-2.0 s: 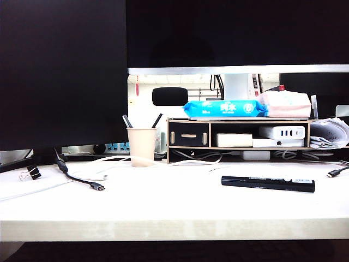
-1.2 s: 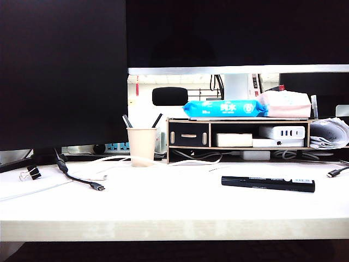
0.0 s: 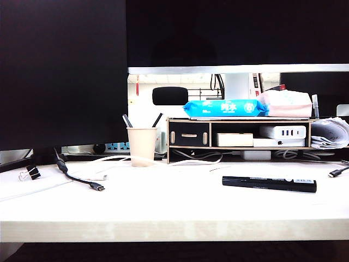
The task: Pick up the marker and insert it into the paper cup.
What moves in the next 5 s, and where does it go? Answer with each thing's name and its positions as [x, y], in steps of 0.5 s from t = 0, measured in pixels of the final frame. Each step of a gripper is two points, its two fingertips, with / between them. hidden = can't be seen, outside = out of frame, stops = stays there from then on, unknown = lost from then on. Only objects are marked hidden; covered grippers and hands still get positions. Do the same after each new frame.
robot's left gripper: outside outside [12, 85]/[12, 85] [24, 75]/[24, 75] [36, 94]/[36, 94] stops
robot's right gripper: outside outside [298, 78]/[299, 78] [248, 122]/[249, 122] [249, 140]/[249, 140] [259, 155]/[259, 155] [262, 173]/[263, 173] [253, 172]/[259, 169] [251, 176]/[259, 172] [255, 177]/[263, 173] [256, 192]/[264, 187]

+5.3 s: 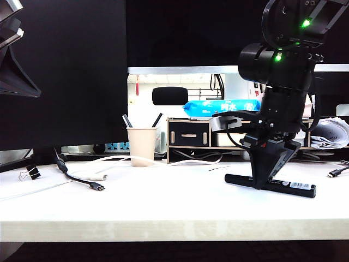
black marker: [269, 185] [269, 185] [269, 185] [250, 160] [206, 101] [183, 72] [167, 72] [157, 74] [148, 84] [140, 96] [141, 105]
robot's left gripper: [36, 94]/[36, 94] [36, 95]/[36, 95] [36, 95]/[36, 95] [36, 95]/[36, 95] [36, 96]/[36, 96] [41, 80]/[41, 80] [49, 93]/[49, 93] [53, 86]/[53, 86] stops
robot's right gripper: [255, 191]/[262, 187] [256, 191]/[261, 189] [257, 191]/[260, 189] [241, 172]/[245, 171] [195, 101]/[199, 102] [170, 61]/[174, 63] [159, 69]/[163, 72] [150, 73]/[154, 75] [131, 75]/[135, 77] [134, 91]/[138, 92] [135, 100]/[139, 102]

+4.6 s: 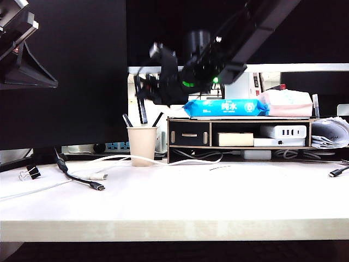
black marker: [141, 99] [141, 106] [135, 113] [132, 116] [134, 118] [141, 134] stops
robot's right gripper: [134, 95]/[138, 97] [135, 104]/[139, 105] [130, 107]/[134, 109] [126, 112]/[130, 113] [130, 114]/[135, 115] [128, 113]/[137, 116] [127, 113]/[138, 116] [132, 103]/[141, 106] [137, 100]/[141, 101] [147, 100]/[147, 100] [156, 68]/[156, 68]

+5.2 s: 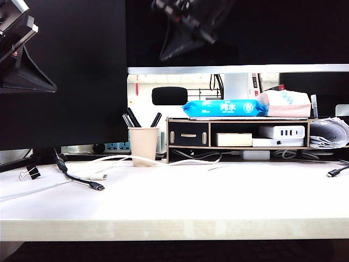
robot's left gripper: [53, 90]/[53, 90] [53, 91]/[53, 91] [53, 92]/[53, 92] [53, 92]/[53, 92] [53, 92]/[53, 92] [58, 63]/[58, 63] outside outside outside outside outside
robot's right gripper: [160, 56]/[160, 56] [172, 14]/[172, 15] outside outside outside outside outside outside outside [346, 65]/[347, 65] [348, 65]/[348, 65]

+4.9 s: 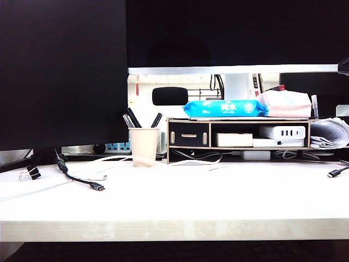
robot's right gripper: [348, 65]/[348, 65] [348, 65]/[348, 65] [348, 65]/[348, 65] [348, 65]/[348, 65] [348, 65]/[348, 65] [348, 65]/[348, 65] [348, 65]/[348, 65] [348, 65]/[348, 65] outside outside outside

